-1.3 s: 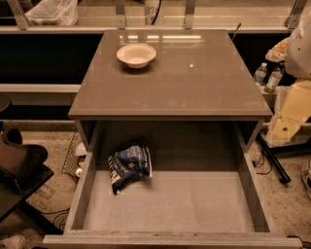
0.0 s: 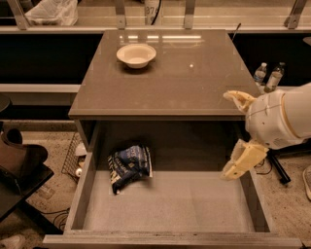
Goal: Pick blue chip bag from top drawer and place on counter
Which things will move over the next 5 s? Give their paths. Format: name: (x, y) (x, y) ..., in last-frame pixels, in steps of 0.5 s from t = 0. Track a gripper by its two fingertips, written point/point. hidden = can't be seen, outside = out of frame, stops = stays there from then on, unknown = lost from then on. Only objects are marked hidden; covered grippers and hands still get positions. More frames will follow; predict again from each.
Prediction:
blue chip bag: (129, 167) (129, 167) (129, 167) (129, 167) (129, 167) (129, 167) (121, 178) (120, 178) (120, 177) (122, 173) (128, 164)
robot gripper: (224, 95)/(223, 177) (213, 97)/(213, 181) (210, 97)/(211, 181) (178, 121)/(175, 193) (153, 132)/(147, 196) (133, 138)/(125, 193) (120, 155)/(118, 178) (119, 159)/(117, 173) (118, 162)/(117, 170) (120, 159)/(119, 167) (126, 149)/(125, 158)

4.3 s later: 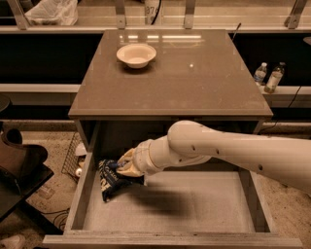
blue chip bag: (120, 177) (126, 167) (144, 143) (167, 112) (176, 82) (176, 61) (174, 56) (177, 53) (179, 50) (181, 48) (184, 62)
robot gripper: (118, 162)/(117, 170) (124, 152)/(123, 161) (143, 126)/(141, 136) (168, 92)/(164, 102) (178, 62)/(173, 71) (180, 42)/(174, 49) (178, 37)/(173, 45) (180, 36)/(176, 42) (182, 34)/(178, 40) (184, 33)/(180, 38) (181, 38)/(173, 47)

